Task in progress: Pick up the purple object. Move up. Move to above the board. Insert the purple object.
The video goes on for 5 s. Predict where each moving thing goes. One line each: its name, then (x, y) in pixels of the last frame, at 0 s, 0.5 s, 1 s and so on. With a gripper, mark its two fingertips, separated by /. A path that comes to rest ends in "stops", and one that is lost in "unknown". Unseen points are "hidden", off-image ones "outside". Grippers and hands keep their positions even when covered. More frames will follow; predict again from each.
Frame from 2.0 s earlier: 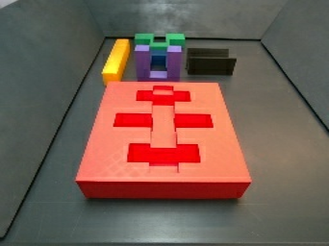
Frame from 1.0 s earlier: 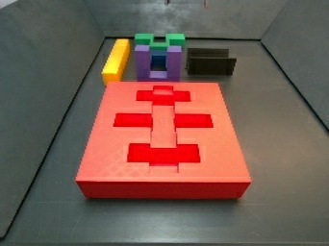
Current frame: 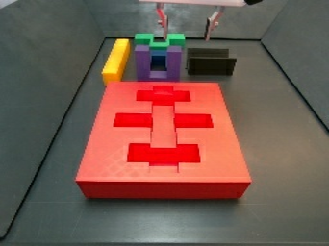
purple U-shaped block: (158, 64) (158, 64) (158, 64) (159, 64) (160, 63) (161, 62) (161, 57) (161, 44) (160, 18) hidden hidden
gripper: (205, 38)/(166, 36) (201, 47)/(163, 45) (196, 52)/(159, 49) (193, 62)/(157, 59) (184, 58)/(168, 57) (184, 57)/(168, 56) (183, 57)/(168, 56) (184, 46)/(167, 45) outside outside outside

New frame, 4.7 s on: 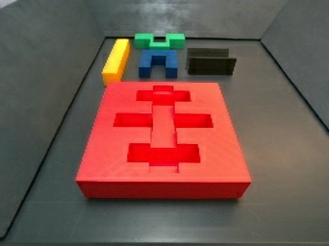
purple U-shaped block: hidden hidden (161, 15) (182, 39) (192, 77) (190, 105) (179, 121) (171, 123) (165, 125) (163, 126) (161, 128)
gripper: outside outside outside (233, 16)/(196, 18) (238, 56)/(204, 58) (232, 87)/(202, 91) (226, 107)/(193, 111) (216, 109)/(183, 110) (211, 111)/(178, 113) (207, 111)/(175, 114) (204, 114)/(173, 115)

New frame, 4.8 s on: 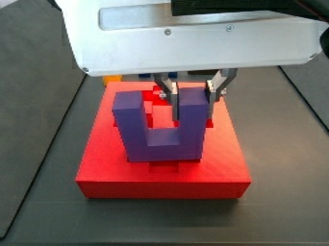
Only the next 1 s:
purple U-shaped block: (162, 126) (160, 131) (163, 140)
gripper: (206, 112)/(175, 114) (202, 120)/(172, 120) (204, 134)/(176, 134)

